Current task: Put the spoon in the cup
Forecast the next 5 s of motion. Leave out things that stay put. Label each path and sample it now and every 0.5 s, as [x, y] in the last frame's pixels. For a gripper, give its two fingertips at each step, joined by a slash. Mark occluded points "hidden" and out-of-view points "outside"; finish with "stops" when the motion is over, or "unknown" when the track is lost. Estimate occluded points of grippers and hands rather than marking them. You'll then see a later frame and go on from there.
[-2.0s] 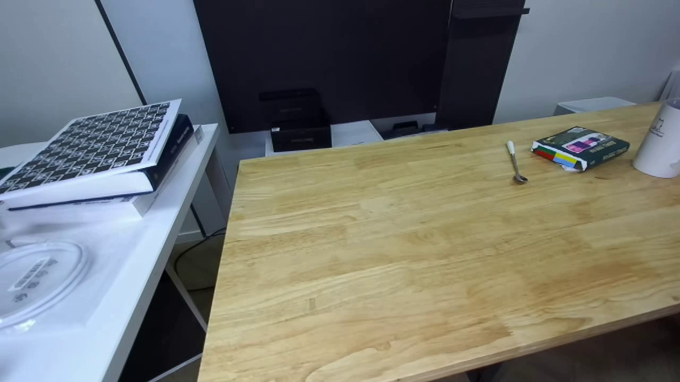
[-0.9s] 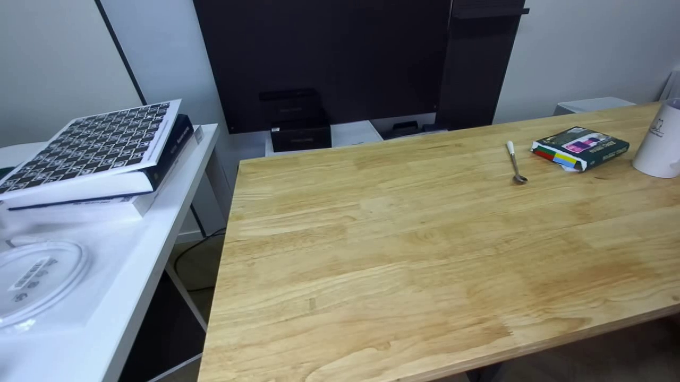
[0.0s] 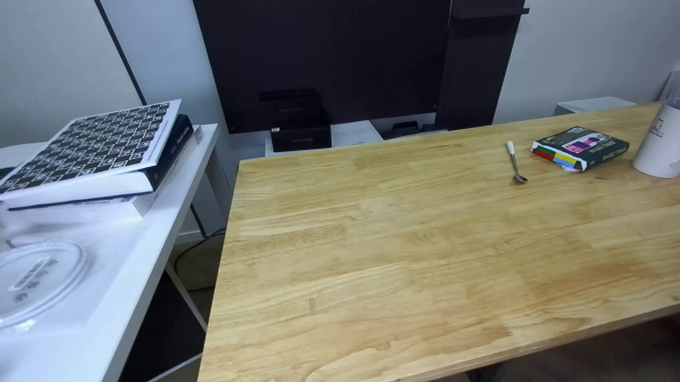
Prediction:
black two-finger gripper: outside outside outside outside outside outside [485, 100]/[530, 105] [484, 123]/[529, 128] [490, 132]/[533, 137] [493, 151]/[523, 154] [502, 146]/[513, 147]

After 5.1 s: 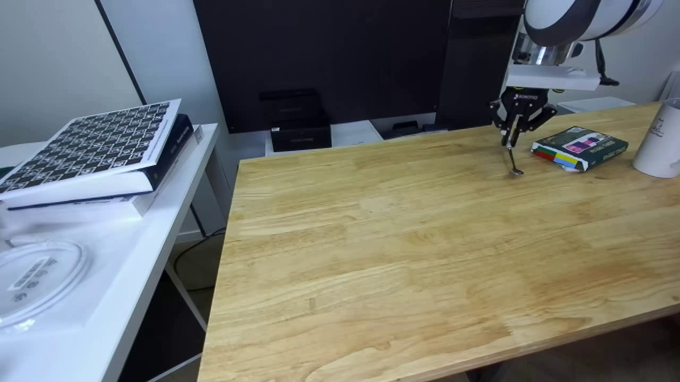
metal spoon with white handle: [512, 156] [553, 86] [594, 17] hidden hidden hidden hidden hidden hidden hidden hidden
black two-finger gripper: [504, 145]/[512, 146] outside outside outside outside outside outside outside [679, 49]/[679, 51] [676, 67]/[679, 69] [666, 67]/[679, 71]

